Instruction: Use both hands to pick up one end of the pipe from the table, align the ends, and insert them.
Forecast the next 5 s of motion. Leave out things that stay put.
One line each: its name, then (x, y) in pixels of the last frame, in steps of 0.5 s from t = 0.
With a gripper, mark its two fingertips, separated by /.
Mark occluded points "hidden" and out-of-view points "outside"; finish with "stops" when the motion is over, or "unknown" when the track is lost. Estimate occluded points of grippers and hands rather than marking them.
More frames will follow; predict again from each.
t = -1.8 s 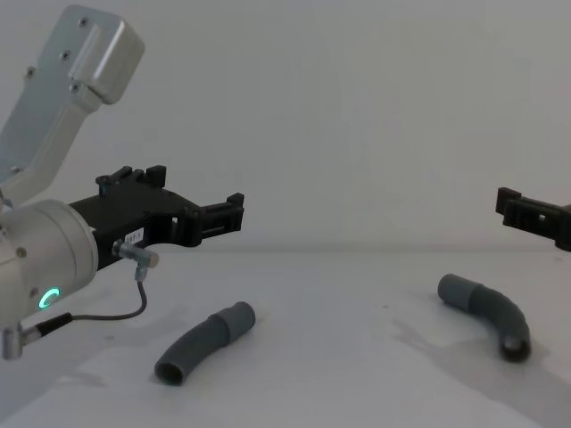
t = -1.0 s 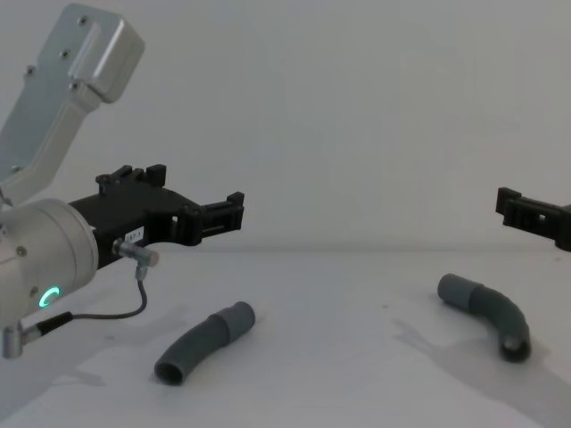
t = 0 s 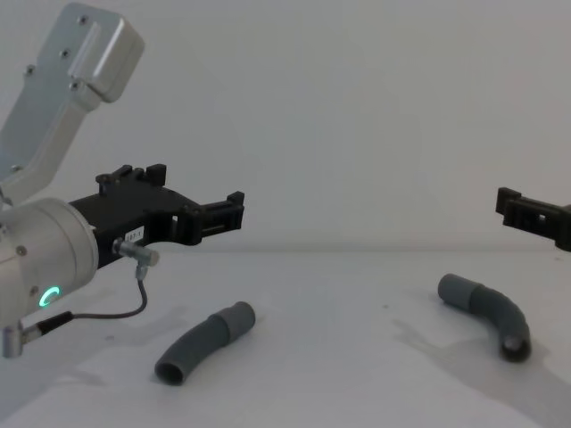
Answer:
robot's left gripper: (180, 170)/(255, 200) (177, 173)/(252, 203) (155, 208)/(229, 242) (154, 233)/(221, 274) (171, 258)/(232, 299) (182, 276)/(242, 311) (187, 285)/(250, 314) (184, 300)/(248, 325) (192, 305)/(256, 329) (199, 313)/(263, 337) (213, 318)/(264, 337)

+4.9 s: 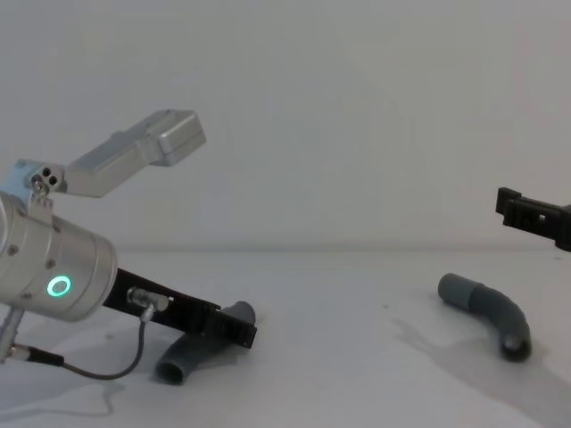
gray hose with white connector: (208, 338) (205, 337) (203, 337) (203, 337) (203, 337) (203, 337) (203, 337) (203, 337) (203, 337) (205, 329) (208, 319)
gray hose with open cuff: (492, 309) (492, 309) (492, 309) (492, 309) (492, 309) (492, 309) (492, 309) (491, 309) (484, 310) (476, 305) (471, 297)
robot's left gripper: (208, 316)/(266, 338) (224, 323)/(254, 334) (228, 324)/(250, 332) (228, 324)/(251, 332) (228, 324)/(251, 332) (228, 324)/(251, 332) (228, 324)/(251, 332) (228, 324)/(251, 332) (228, 324)/(251, 332) (228, 324)/(251, 332) (231, 310)/(253, 318)
robot's right gripper: (522, 190)/outside (522, 190)/outside (519, 190)/outside (498, 212)/outside (484, 256)/(558, 246) (469, 282)/(539, 273) (464, 294)/(532, 284) (458, 305)/(524, 295) (467, 306)/(508, 299) (482, 304)/(496, 302) (478, 297)/(492, 295)

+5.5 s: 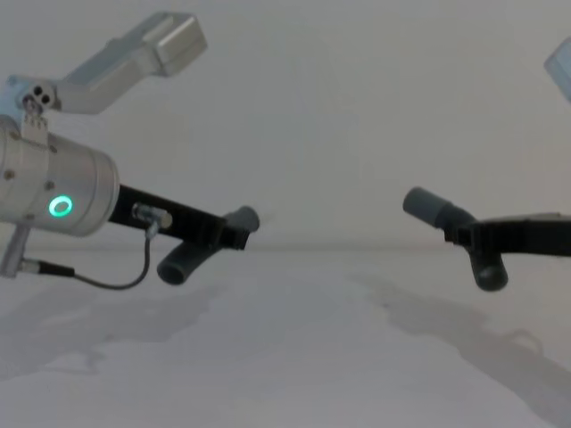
gray hose with white connector: (211, 240) (228, 193) (245, 177) (239, 179) (236, 183) (245, 197) (241, 207) (236, 217) (235, 222) (239, 224) (246, 224)
gray hose with open cuff: (461, 230) (454, 190) (455, 182) (470, 194) (482, 204) (484, 210) (484, 216) (484, 221) (482, 223) (481, 225) (482, 230)
robot's left gripper: (235, 229)/(257, 238) (255, 181)/(275, 192) (276, 163)/(292, 175) (269, 165)/(279, 178) (275, 172)/(282, 187) (286, 190)/(290, 207) (277, 209)/(278, 228) (274, 215)/(274, 234) (279, 216)/(279, 235) (279, 218)/(280, 237) (287, 219)/(288, 238)
robot's right gripper: (467, 224)/(480, 222) (456, 180)/(468, 176) (454, 172)/(463, 167) (467, 181)/(471, 174) (486, 205)/(485, 195) (478, 211)/(476, 200) (477, 221)/(475, 210) (477, 226)/(475, 214) (473, 222)/(471, 211) (473, 230)/(471, 218) (475, 231)/(473, 220)

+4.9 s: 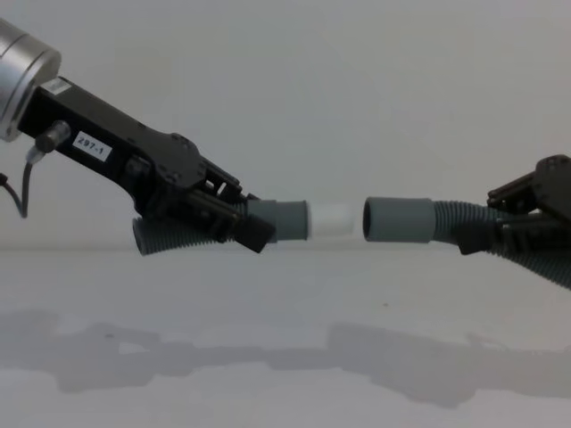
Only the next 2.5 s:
gray hose with white connector: (244, 224) (255, 226) (260, 222) (272, 199) (279, 179) (281, 176)
robot's left gripper: (284, 218)/(285, 237) (297, 222)/(298, 240) (301, 218)/(302, 236) (313, 194)/(315, 212) (321, 173)/(323, 190) (323, 170)/(326, 186)

